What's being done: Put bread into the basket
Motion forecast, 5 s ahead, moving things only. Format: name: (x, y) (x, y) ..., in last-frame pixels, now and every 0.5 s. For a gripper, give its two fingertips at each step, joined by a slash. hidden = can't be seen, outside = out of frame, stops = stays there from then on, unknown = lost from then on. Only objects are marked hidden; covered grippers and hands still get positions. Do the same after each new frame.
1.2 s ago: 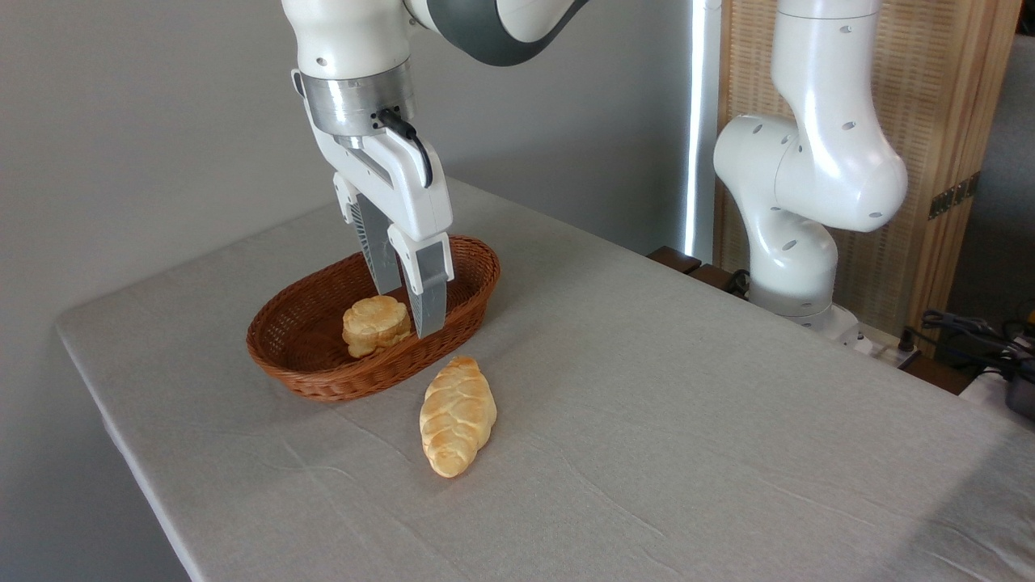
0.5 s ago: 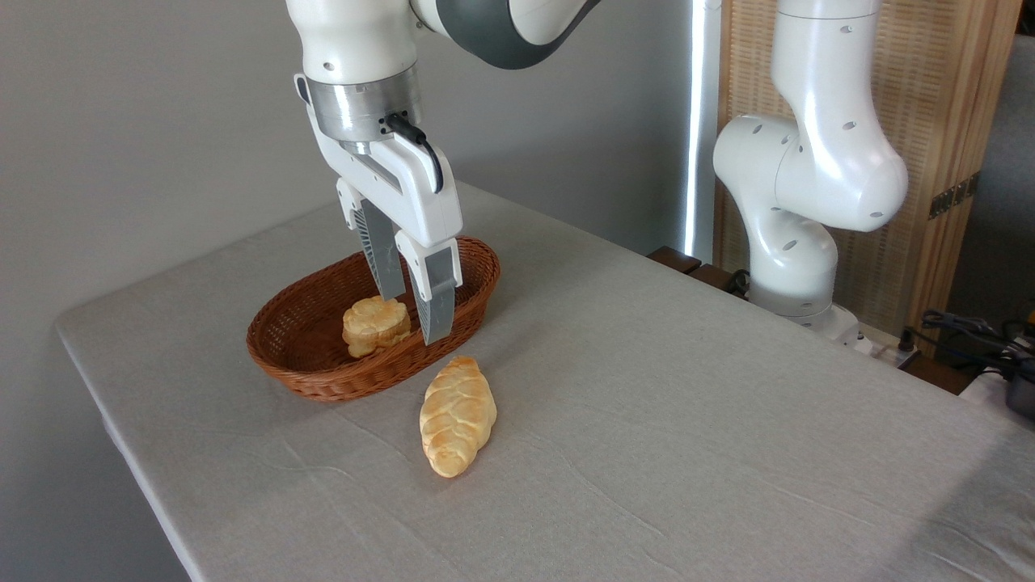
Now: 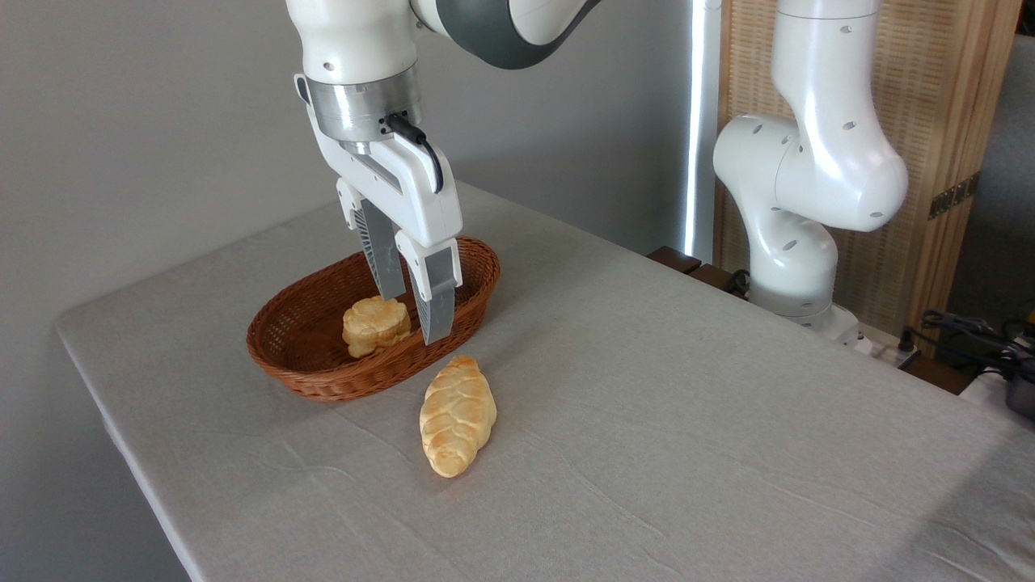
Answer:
robot gripper: (391, 297)/(437, 341) (391, 297)/(437, 341) (391, 298)/(437, 342) (391, 299)/(437, 343) (391, 299)/(437, 343) (391, 299)/(437, 343) (392, 299)/(437, 343) (392, 300)/(437, 344) (393, 301)/(437, 344) (398, 345)/(458, 376) (404, 401)/(482, 415)

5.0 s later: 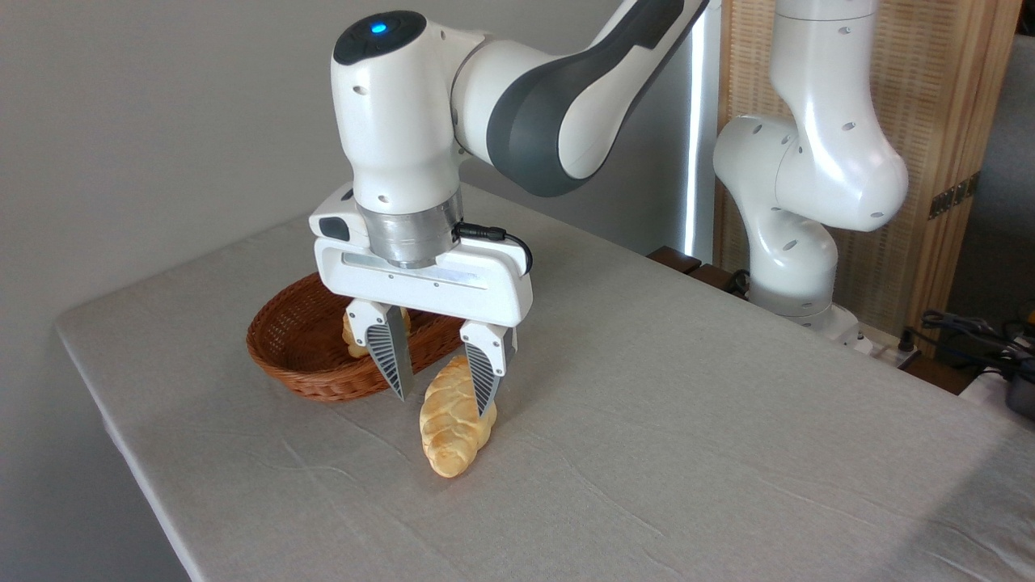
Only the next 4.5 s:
long braided bread: (458, 415) (457, 415) (455, 416) (450, 415) (446, 403) (380, 318) (368, 288) (361, 288) (352, 293) (343, 297)
robot gripper: (404, 401)/(482, 415) (415, 417)/(490, 433) (415, 423)/(487, 438) (417, 416)/(477, 434) (416, 394)/(461, 415) (358, 311)/(392, 336) (353, 281)/(378, 304) (347, 286)/(381, 313) (338, 297)/(384, 328) (328, 307)/(386, 343)

